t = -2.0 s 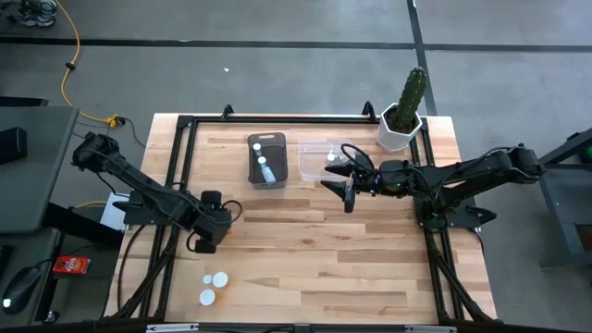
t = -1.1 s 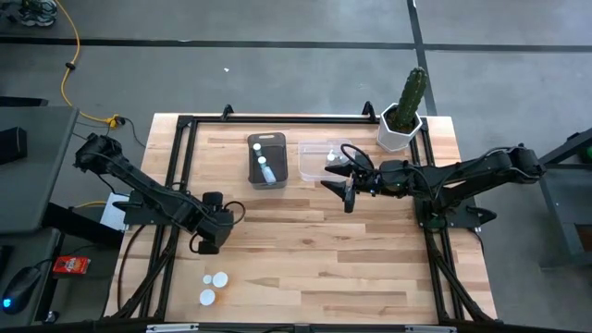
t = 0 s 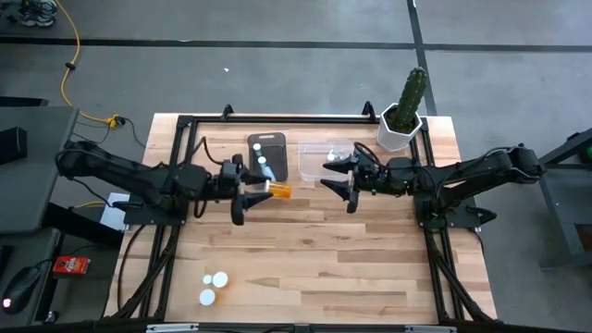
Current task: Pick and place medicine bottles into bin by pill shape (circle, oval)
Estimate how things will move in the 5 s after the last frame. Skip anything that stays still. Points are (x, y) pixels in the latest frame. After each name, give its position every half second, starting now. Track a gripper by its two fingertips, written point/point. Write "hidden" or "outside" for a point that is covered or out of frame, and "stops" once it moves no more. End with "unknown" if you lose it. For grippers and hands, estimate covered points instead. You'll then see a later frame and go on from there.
orange pill bottle with white cap: (278, 190) (279, 186) (303, 168) stops
robot's left gripper: (272, 180)/(273, 193) (273, 177)/(275, 189) (299, 160)/(302, 173) (305, 154)/(308, 165) (304, 157)/(307, 168) (304, 156)/(307, 170) (300, 142)/(306, 157) (271, 180)/(272, 198) (269, 185)/(269, 204) (265, 199)/(265, 219) (234, 258)/(227, 278)

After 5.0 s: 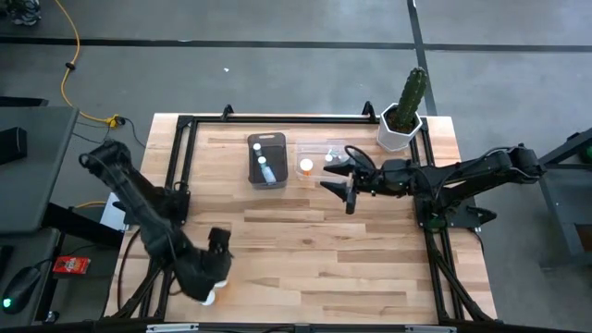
amber pill bottle with white cap: (221, 279) hidden hidden hidden (239, 247) (258, 187) (269, 174) (271, 175) (282, 170) (307, 157) (311, 153)
robot's left gripper: (234, 258)/(227, 278) (224, 271)/(219, 290) (224, 271)/(218, 289) (225, 271)/(220, 286) (231, 256)/(228, 269) (251, 166)/(255, 179) (263, 169)/(265, 180) (264, 170)/(266, 181) (275, 169)/(279, 179) (306, 146)/(310, 158) (304, 143)/(308, 153)

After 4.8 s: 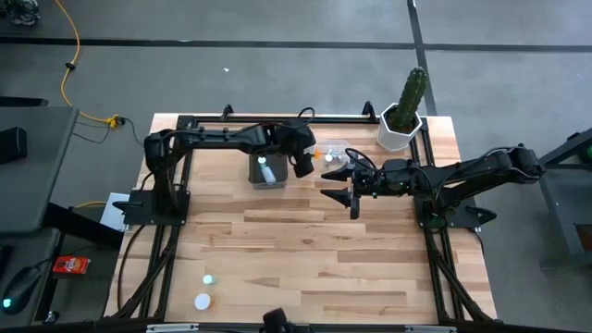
robot's left gripper: (308, 143)/(312, 154) (305, 143)/(309, 153) (303, 137)/(308, 152) (293, 134)/(298, 150) (261, 182)/(261, 200) (260, 182)/(260, 200) (260, 181)/(260, 199) (260, 180)/(260, 198) (248, 217)/(247, 236) (223, 262)/(219, 282) (209, 268)/(206, 287)

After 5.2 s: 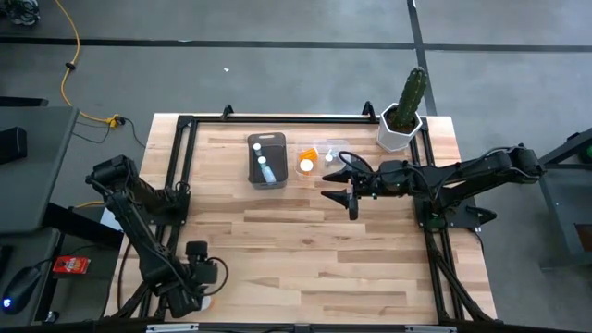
small teal bottle with white cap: hidden hidden hidden hidden hidden hidden hidden (268, 171) (268, 170) (270, 152) hidden
robot's left gripper: (209, 266)/(207, 286) (209, 269)/(207, 283) (210, 270)/(208, 281) (210, 270)/(209, 280) (212, 270)/(210, 277) (224, 245)/(224, 252) (250, 165)/(252, 172) (265, 168)/(265, 174) (265, 168)/(265, 173) (268, 143)/(271, 148) (273, 148)/(276, 153)

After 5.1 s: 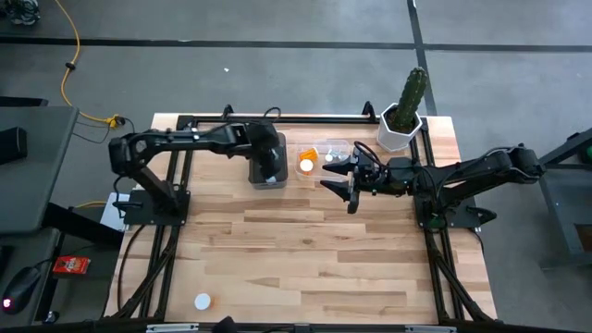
robot's left gripper: (270, 150)/(273, 155) (268, 153)/(270, 158) (267, 148)/(272, 158) (275, 136)/(280, 146) (267, 170)/(266, 182) (267, 171)/(266, 183) (249, 220)/(247, 234) (208, 280)/(201, 301) (203, 291)/(199, 314) stops

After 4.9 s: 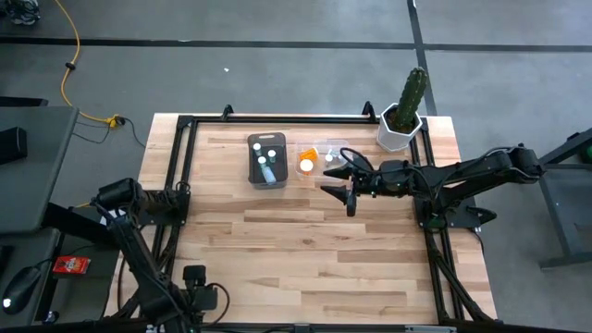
orange pill bottle with wide white cap: hidden hidden (221, 249) (239, 179) (256, 185) (264, 181) (295, 166) (319, 167) (321, 168) stops
robot's left gripper: (206, 291)/(203, 313) (204, 292)/(203, 307) (217, 242)/(217, 257) (233, 174)/(239, 185) (253, 183)/(254, 193) (257, 179)/(258, 189) (294, 159)/(298, 169) (317, 163)/(321, 174) (316, 160)/(319, 172) (315, 157)/(319, 172) (289, 128)/(295, 144)

